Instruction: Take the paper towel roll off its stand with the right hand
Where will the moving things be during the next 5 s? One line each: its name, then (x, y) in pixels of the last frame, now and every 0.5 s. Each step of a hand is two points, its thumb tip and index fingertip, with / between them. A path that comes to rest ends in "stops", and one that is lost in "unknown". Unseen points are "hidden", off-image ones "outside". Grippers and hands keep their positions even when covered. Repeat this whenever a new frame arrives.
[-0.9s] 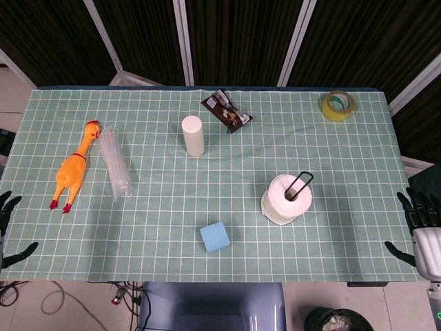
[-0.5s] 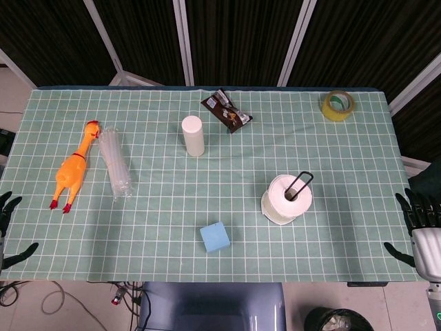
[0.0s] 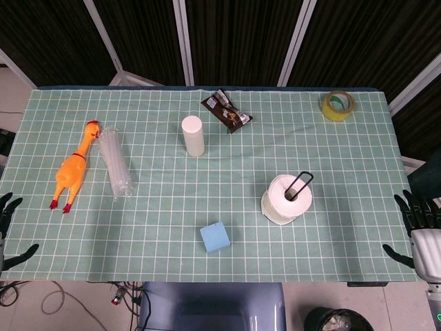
white paper towel roll: (286, 199) (286, 199) (286, 199) (286, 199) (286, 199) (284, 198) (281, 195) (280, 192) (281, 187) (293, 169) (311, 142)
black wire stand: (285, 197) (285, 197) (285, 197) (285, 197) (285, 197) (284, 196) (281, 194) (279, 192) (278, 191) stops
right robot hand: (383, 246)/(394, 195) (355, 249)/(371, 197) (325, 238)/(342, 191) (301, 230)/(320, 188) (287, 228)/(310, 191) (278, 221)/(303, 190) (273, 214)/(299, 186) (272, 209)/(298, 183) (274, 205)/(301, 177) (284, 189)/(316, 158) (301, 167)/(338, 130)

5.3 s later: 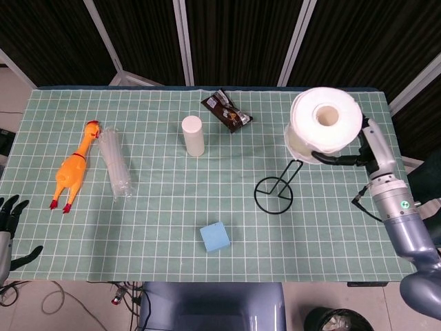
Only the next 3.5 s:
white paper towel roll: (322, 126) (376, 124) (360, 184) (328, 221) (307, 226) (304, 226) stops
right robot hand: (312, 153)/(353, 112) (361, 153)/(408, 117) (351, 209)/(388, 175) (323, 242)/(351, 209) (303, 246)/(328, 214) (307, 242)/(329, 204) (320, 239)/(338, 190) (360, 226)/(385, 170)

